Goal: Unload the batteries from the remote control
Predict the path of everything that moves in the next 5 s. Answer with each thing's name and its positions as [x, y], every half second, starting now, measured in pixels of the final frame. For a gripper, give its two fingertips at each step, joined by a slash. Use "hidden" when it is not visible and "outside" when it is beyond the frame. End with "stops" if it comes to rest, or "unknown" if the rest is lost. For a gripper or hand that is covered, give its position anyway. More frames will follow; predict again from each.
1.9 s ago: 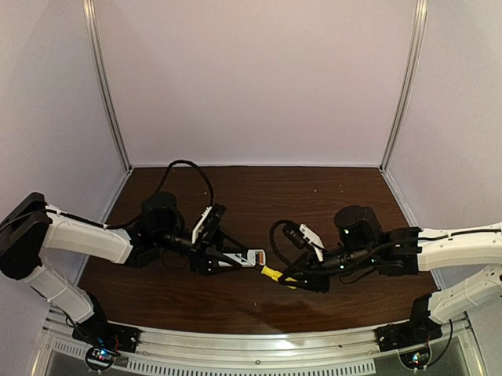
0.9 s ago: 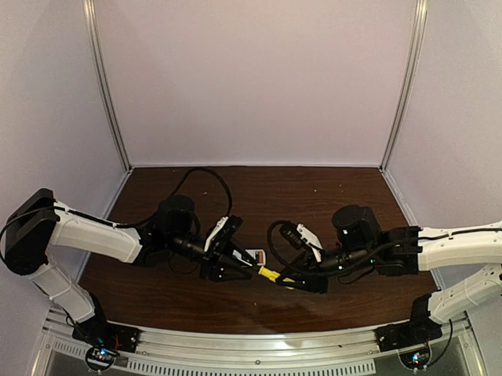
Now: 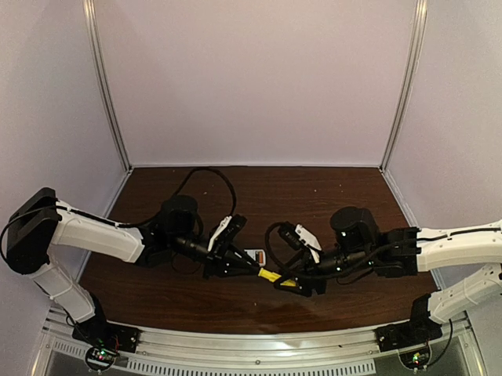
yellow-handled screwdriver: [269, 275] [270, 263] [266, 254] [264, 250] [264, 251] [264, 252] [266, 252] [281, 250] [294, 247] [298, 248] [296, 251]
left gripper: [258, 273]/[260, 269] [260, 263]/[261, 259] [254, 254]/[256, 250] [252, 250]/[253, 246] [252, 250]/[253, 246] [250, 250]/[252, 245] [247, 249]/[248, 236] [246, 246]/[238, 223] [237, 243]/[224, 224] [236, 260]/[227, 239] [237, 262]/[228, 241]
right gripper: [274, 286]/[281, 271] [273, 267]/[275, 260] [266, 261]/[271, 248] [258, 259]/[263, 244] [257, 255]/[262, 247] [258, 254]/[262, 248] [261, 254]/[265, 248] [277, 251]/[280, 245] [288, 248]/[292, 243] [293, 250]/[296, 244] [290, 252]/[294, 247]

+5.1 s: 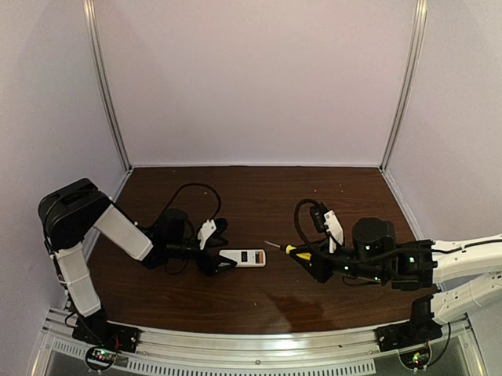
white remote control: [242, 258] [242, 258] [242, 258] [244, 259] [249, 266] [259, 275] stops
yellow-handled screwdriver: [296, 252] [295, 252] [294, 252] [294, 252] [298, 250] [303, 250] [307, 249] [309, 248] [310, 247] stops
black battery: [257, 258] [257, 258] [257, 256] [258, 257] [264, 264] [274, 274] stops
left gripper: [237, 263]/[228, 242] [238, 268]/[231, 248] [239, 269]/[232, 250] [241, 269]/[236, 250] [246, 276]/[242, 257] [255, 284]/[252, 264] [255, 293]/[256, 264] [246, 278]/[239, 248] [240, 268]/[227, 239] [242, 285]/[236, 253] [245, 294]/[242, 263]
right gripper: [289, 253]/[293, 248] [289, 253]/[293, 248] [288, 253]/[292, 248] [288, 253]/[291, 247] [293, 251]/[296, 245] [298, 250]/[301, 245] [302, 249]/[305, 244] [304, 249]/[307, 243] [305, 248]/[308, 242] stops

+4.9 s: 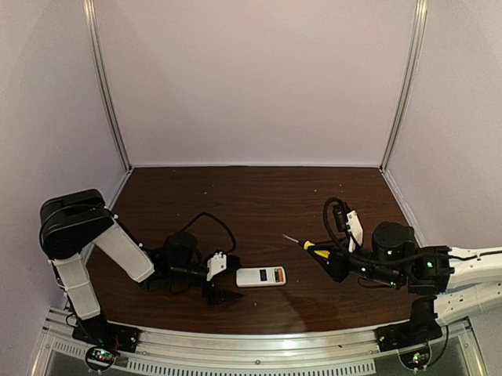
white remote control: [261, 277] [261, 277] [261, 277] [260, 277] [250, 276] [242, 276] stops
yellow-handled screwdriver: [313, 248] [314, 248] [314, 248] [314, 247] [313, 247] [301, 247] [287, 259] [281, 269] stops
black battery: [277, 276] [277, 276] [277, 276] [276, 276] [266, 276] [258, 274] stops
left gripper: [242, 295]/[239, 263] [253, 291]/[249, 263] [260, 288]/[257, 265] [262, 285]/[258, 266] [252, 287]/[248, 266] [244, 286]/[240, 266] stops
right gripper: [307, 248]/[311, 243] [308, 248]/[311, 243] [308, 248]/[311, 243] [308, 248]/[311, 243] [308, 248]/[311, 243] [296, 248]/[299, 243] [283, 262]/[283, 256] [278, 271]/[278, 265] stops

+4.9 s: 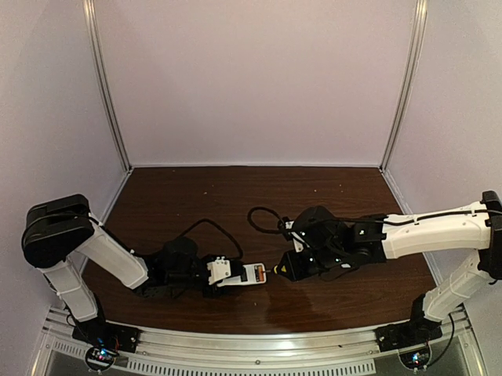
black battery: [256, 274] [257, 273] [256, 273] [255, 275] [255, 276] [255, 276] [255, 276] [256, 280] [262, 305] [269, 325] [274, 329]

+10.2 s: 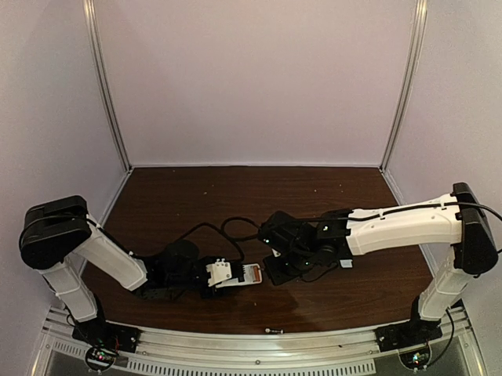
yellow-handled screwdriver: [268, 270] [269, 269] [269, 266] [267, 265] [268, 266] [273, 270] [276, 273] [276, 272] [278, 276] stops
right gripper: [266, 273]/[266, 267] [267, 271]/[267, 265] [267, 269]/[267, 263] [264, 267]/[264, 262] [266, 268]/[266, 262] [270, 272]/[271, 267] [273, 275]/[273, 270] [274, 274]/[274, 269] [275, 279]/[275, 274] stops

